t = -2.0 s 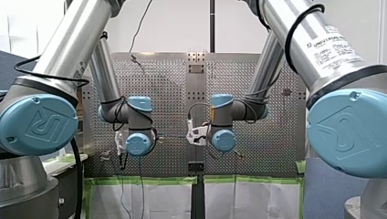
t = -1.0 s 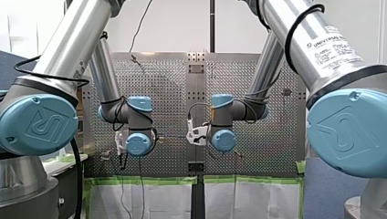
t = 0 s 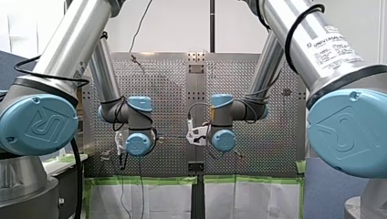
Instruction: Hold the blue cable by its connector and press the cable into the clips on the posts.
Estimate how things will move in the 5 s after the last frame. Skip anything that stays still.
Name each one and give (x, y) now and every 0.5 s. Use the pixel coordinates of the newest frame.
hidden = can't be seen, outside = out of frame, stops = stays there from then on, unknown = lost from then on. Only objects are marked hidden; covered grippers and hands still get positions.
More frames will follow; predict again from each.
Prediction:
blue cable: (141, 169) (141, 170) (140, 172) (139, 173) (136, 175) (141, 169) (141, 160) (138, 147) (135, 132) (128, 120) (116, 112)
robot's left gripper: (152, 133) (152, 134) (152, 142) (152, 142) (152, 142) (156, 136) (152, 122) (147, 104) (142, 84) (136, 60) (127, 47)
robot's right gripper: (206, 130) (206, 130) (206, 130) (204, 132) (198, 142) (206, 143) (199, 121) (194, 94) (193, 67) (191, 62) (186, 56)

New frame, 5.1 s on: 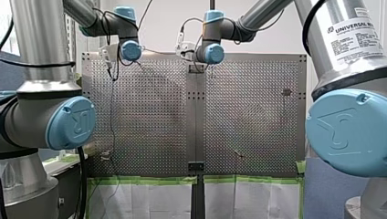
blue cable: (114, 111) (112, 111) (105, 111) (104, 112) (104, 112) (104, 112) (106, 113) (108, 114) (109, 115) (111, 115) (107, 113)
robot's left gripper: (126, 48) (117, 61) (111, 64) (111, 66) (115, 63) (117, 62) (120, 61) stops
robot's right gripper: (185, 54) (184, 54) (183, 56) (186, 55) (187, 54) (188, 56) (193, 57) (194, 61) (192, 71) (191, 60) (191, 60)

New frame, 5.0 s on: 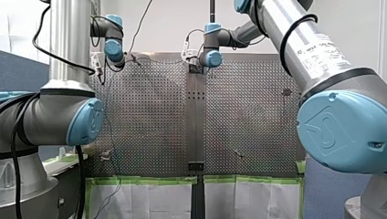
blue cable: (107, 113) (120, 112) stops
robot's left gripper: (120, 63) (123, 67) (123, 60) (129, 56) (131, 54) (132, 55) (130, 56) (129, 56) (135, 52) (150, 51) (148, 57)

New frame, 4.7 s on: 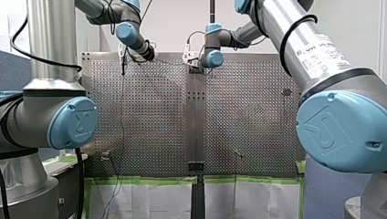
blue cable: (122, 112) (121, 112) (121, 112) (121, 112) (121, 112) (120, 112) (118, 112) (117, 109) (117, 106) (116, 103) (115, 102)
robot's left gripper: (152, 56) (147, 58) (147, 57) (147, 56) (146, 55) (148, 58) (154, 76) (162, 99) (173, 110) (175, 120) (175, 131)
robot's right gripper: (193, 63) (193, 63) (193, 63) (192, 63) (193, 63) (193, 67) (196, 74) (201, 84) (206, 94) (214, 120) (221, 133)

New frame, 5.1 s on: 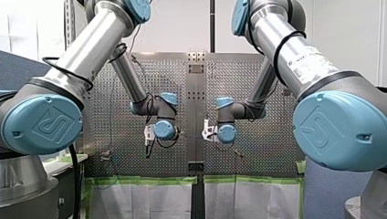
blue cable: (115, 102) (122, 101) (129, 101) (139, 104) (148, 106) (154, 108) (160, 110) (163, 110) (165, 110) (166, 110) (168, 110)
robot's left gripper: (175, 134) (175, 145) (184, 146) (198, 154) (204, 156) (205, 159) (211, 167) (215, 156) (216, 149) (214, 152) (214, 155)
robot's right gripper: (222, 135) (234, 142) (249, 149) (263, 161) (271, 165) (272, 158) (280, 155) (276, 159) (275, 155) (275, 153) (283, 152)

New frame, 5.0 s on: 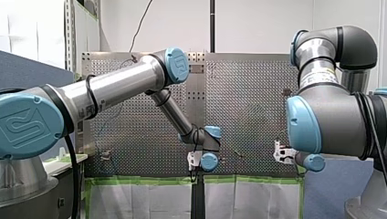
robot's left gripper: (214, 155) (215, 159) (218, 157) (219, 154) (219, 150) (218, 150) (217, 150) (220, 152) (214, 148) (212, 147) (219, 151)
robot's right gripper: (283, 152) (283, 152) (284, 149) (285, 147) (282, 145) (284, 143) (283, 144) (281, 144) (284, 140) stops

